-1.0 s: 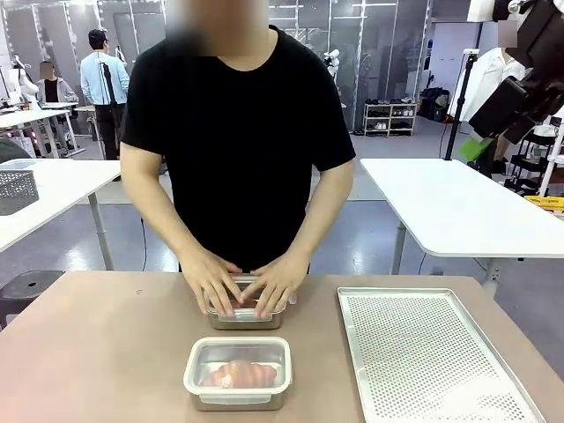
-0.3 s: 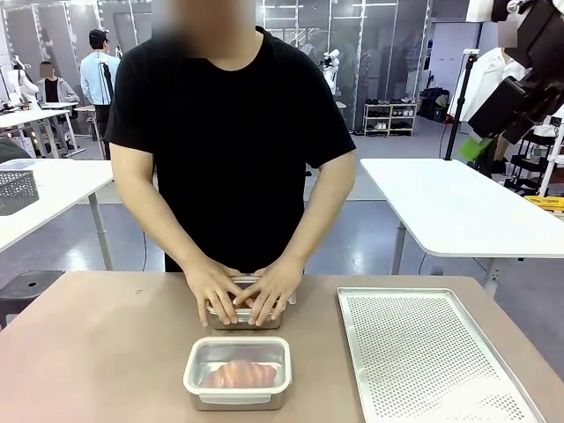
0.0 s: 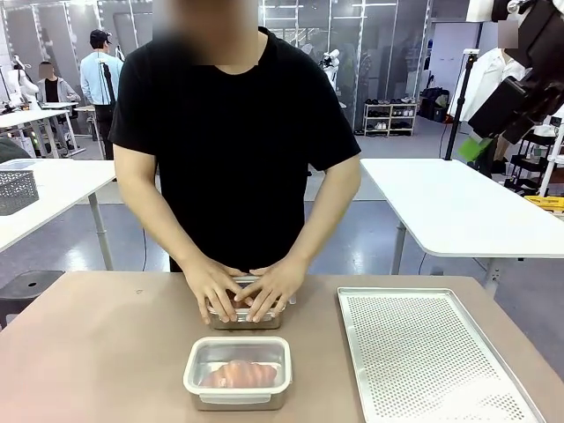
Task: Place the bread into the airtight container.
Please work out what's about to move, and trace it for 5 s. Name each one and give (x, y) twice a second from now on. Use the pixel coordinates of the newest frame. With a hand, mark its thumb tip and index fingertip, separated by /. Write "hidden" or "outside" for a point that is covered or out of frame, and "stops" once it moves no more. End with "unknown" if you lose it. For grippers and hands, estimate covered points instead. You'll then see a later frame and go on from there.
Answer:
human hand on the left: (244, 274)/(250, 302) (241, 275)/(249, 302) (233, 281)/(230, 300) (224, 287)/(211, 297) (215, 289)/(199, 294) (210, 287)/(199, 292) (215, 287)/(208, 294) (227, 282)/(228, 300) (239, 278)/(249, 306) (209, 285)/(216, 309) (179, 292)/(183, 311)
human hand on the right: (250, 272)/(235, 300) (256, 275)/(231, 295) (265, 281)/(256, 295) (275, 287)/(280, 295) (283, 289)/(295, 293) (289, 288)/(294, 292) (287, 288)/(284, 296) (272, 284)/(258, 300) (257, 279)/(233, 305) (302, 265)/(290, 283) (346, 252)/(348, 260)

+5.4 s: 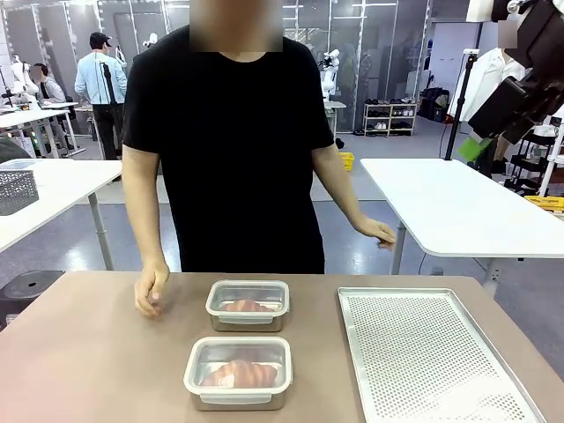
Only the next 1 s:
human hand on the left: (155, 298)/(157, 314) (211, 267)/(207, 274) (243, 258)/(238, 263)
human hand on the right: (382, 241)/(394, 242) (350, 262)/(356, 269) (343, 271)/(350, 277)

